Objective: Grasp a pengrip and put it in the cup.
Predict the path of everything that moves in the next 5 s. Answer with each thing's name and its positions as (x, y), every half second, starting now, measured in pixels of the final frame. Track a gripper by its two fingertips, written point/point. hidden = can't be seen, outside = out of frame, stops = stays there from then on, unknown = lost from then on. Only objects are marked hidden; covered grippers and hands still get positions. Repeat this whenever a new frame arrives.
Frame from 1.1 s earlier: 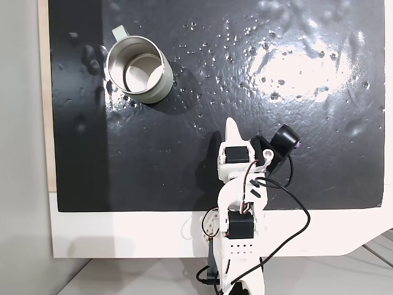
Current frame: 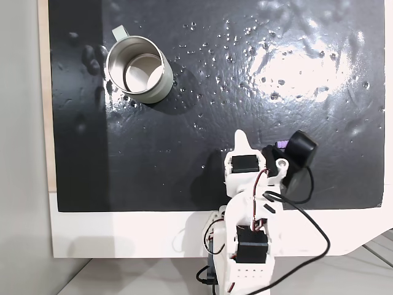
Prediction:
purple pen grip: (288, 144) (288, 144) (288, 144) (288, 144) (288, 144) (288, 144) hidden (296, 134) (276, 118) hidden hidden
gripper: (244, 131)/(244, 131) (284, 147)/(284, 144) (313, 154)/(316, 128) (313, 152)/(315, 128) (298, 152)/(298, 131) (290, 153)/(290, 146) (304, 145)/(304, 144) (304, 136)/(304, 135) (264, 106)/(264, 106) (191, 59)/(191, 58) (139, 63)/(138, 62)

